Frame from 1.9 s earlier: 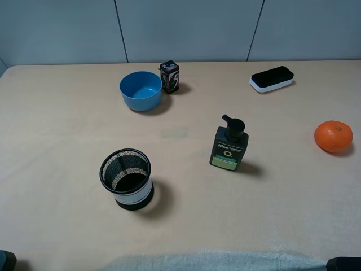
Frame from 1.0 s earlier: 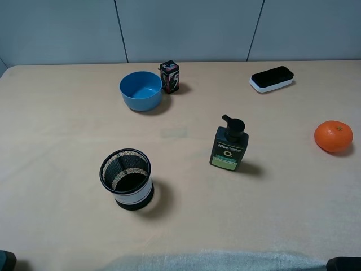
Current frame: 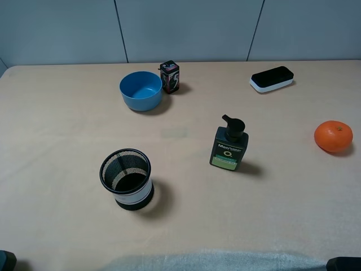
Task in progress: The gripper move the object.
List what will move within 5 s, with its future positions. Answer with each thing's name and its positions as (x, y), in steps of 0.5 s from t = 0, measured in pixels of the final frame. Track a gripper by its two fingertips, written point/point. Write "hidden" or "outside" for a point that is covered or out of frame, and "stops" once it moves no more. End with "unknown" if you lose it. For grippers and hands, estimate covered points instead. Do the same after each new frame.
black robot gripper: outside outside outside outside outside outside (77, 115)/(71, 95) (113, 140)/(111, 117) (139, 146)/(137, 123) (152, 165)/(150, 140) (157, 185)/(156, 158)

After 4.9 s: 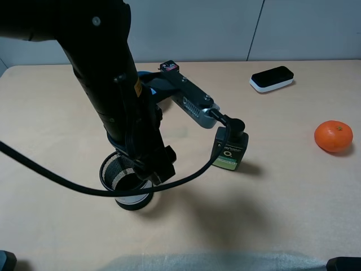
black robot gripper: (157, 183)/(156, 157) (156, 188)/(156, 161) (152, 196)/(151, 166) (149, 204)/(147, 171) (151, 205)/(149, 171) (153, 206)/(151, 172) (153, 208)/(152, 172) (151, 210)/(149, 173) (148, 210)/(147, 175) (146, 205)/(144, 178) (143, 203)/(141, 180)

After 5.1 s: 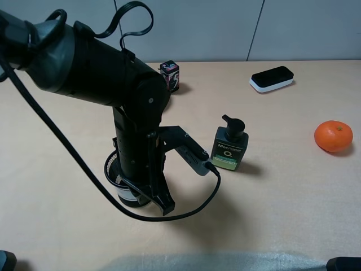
black mesh pen holder with white label: (131, 177) (133, 176) (142, 163) (146, 147) (143, 112) (134, 90) (120, 80) (124, 90) (128, 100) (131, 107) (132, 110)
black robot gripper: (143, 203)/(141, 180) (145, 202)/(142, 179) (155, 187)/(149, 165) (160, 171)/(151, 151) (160, 135)/(147, 117) (150, 110)/(136, 92) (137, 99)/(121, 83) (140, 108)/(125, 94) (143, 117)/(129, 103) (145, 123)/(132, 111) (146, 126)/(132, 114)

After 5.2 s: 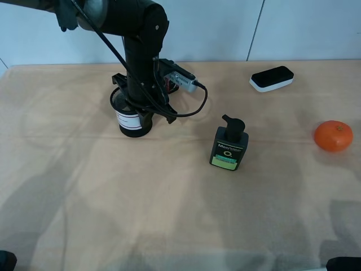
black robot gripper: (146, 126)/(132, 114) (148, 130)/(130, 115) (153, 133)/(126, 113) (150, 123)/(118, 101) (139, 97)/(104, 75) (128, 71)/(90, 49) outside outside outside outside outside

